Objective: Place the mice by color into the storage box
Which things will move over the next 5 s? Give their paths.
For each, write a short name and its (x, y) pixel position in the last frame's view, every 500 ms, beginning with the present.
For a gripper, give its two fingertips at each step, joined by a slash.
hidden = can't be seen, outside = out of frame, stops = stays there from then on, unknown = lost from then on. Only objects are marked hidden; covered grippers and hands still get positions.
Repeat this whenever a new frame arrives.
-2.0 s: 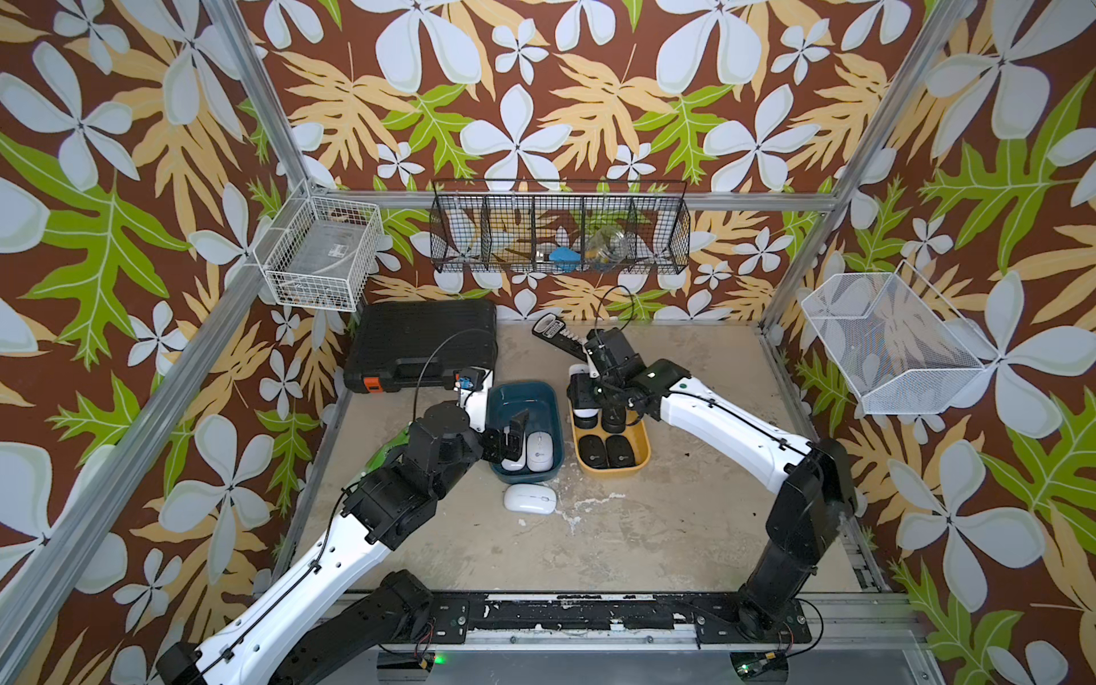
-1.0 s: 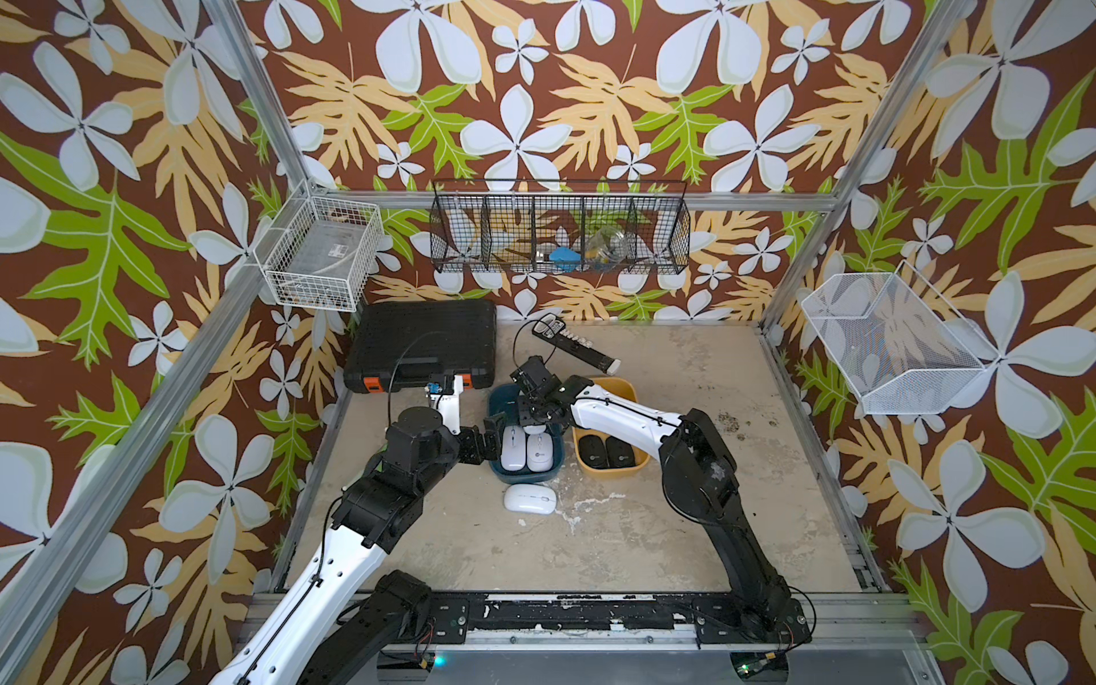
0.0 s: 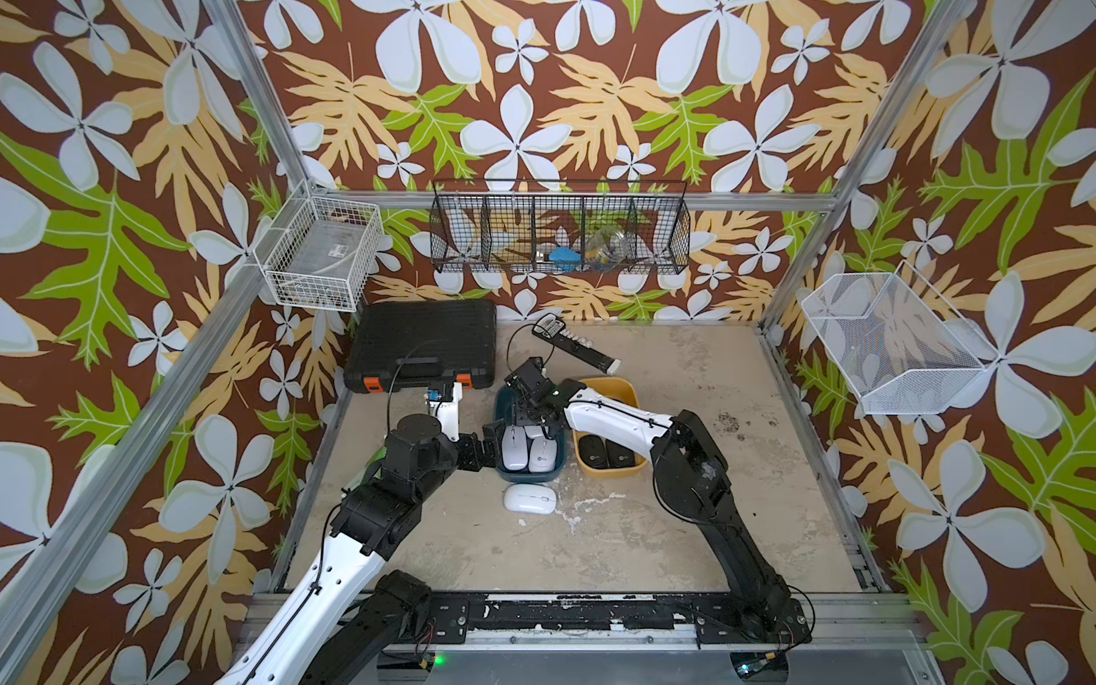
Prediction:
robot's left gripper: (459, 420)/(503, 424) (460, 423)/(504, 428) (460, 426)/(504, 430) (461, 429)/(504, 432) (461, 430)/(504, 434) (462, 432)/(505, 436) (466, 431)/(508, 434) (510, 489)/(550, 500) (514, 517)/(557, 533) (519, 505)/(559, 528) (518, 490)/(553, 519)
robot's right gripper: (517, 410)/(545, 409) (520, 410)/(530, 409) (507, 414)/(509, 414) (518, 415)/(521, 415) (514, 413)/(516, 413) (515, 428)/(516, 428) (508, 413)/(520, 414) (562, 385)/(596, 383) (630, 413)/(665, 409) (641, 420)/(676, 415) (641, 423)/(675, 419)

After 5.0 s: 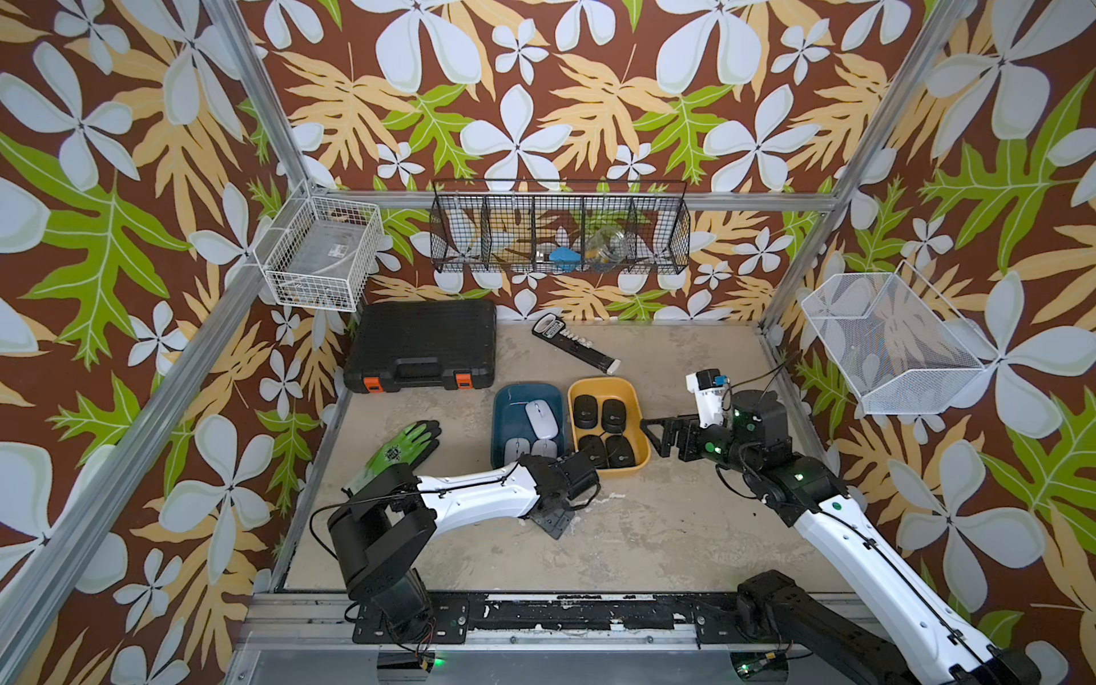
white computer mouse: hidden hidden hidden hidden (534, 534) (545, 512) (545, 447) (530, 424) (519, 411) stops
robot's left gripper: (518, 490)/(553, 519) (517, 484)/(549, 515) (527, 494)/(559, 522) (526, 515)/(565, 537) (526, 518)/(552, 532) (542, 512)/(569, 523) (536, 433)/(564, 434) (512, 403)/(537, 401) (507, 400)/(531, 397) (504, 404)/(533, 402) (506, 396)/(540, 393)

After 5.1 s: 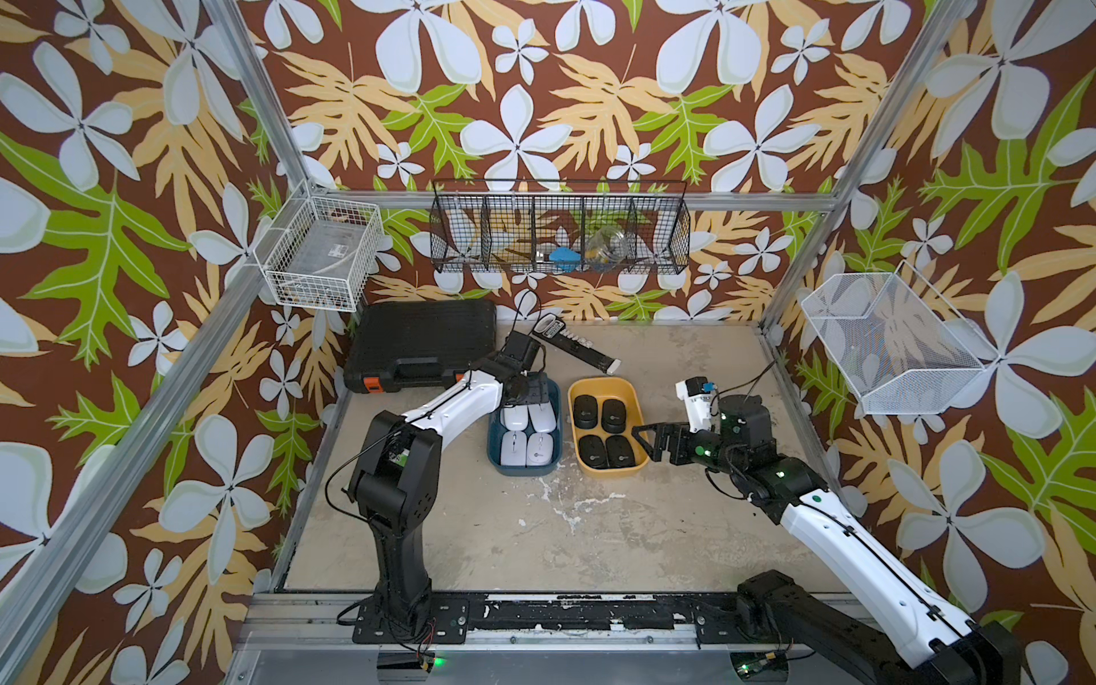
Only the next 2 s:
robot's left gripper: (507, 394)/(541, 390) (464, 359)/(511, 357) (392, 419)/(439, 407) (415, 428)/(459, 425) (416, 418)/(459, 416)
robot's right gripper: (633, 431)/(664, 429) (663, 412)/(705, 410) (706, 422)/(752, 429) stops

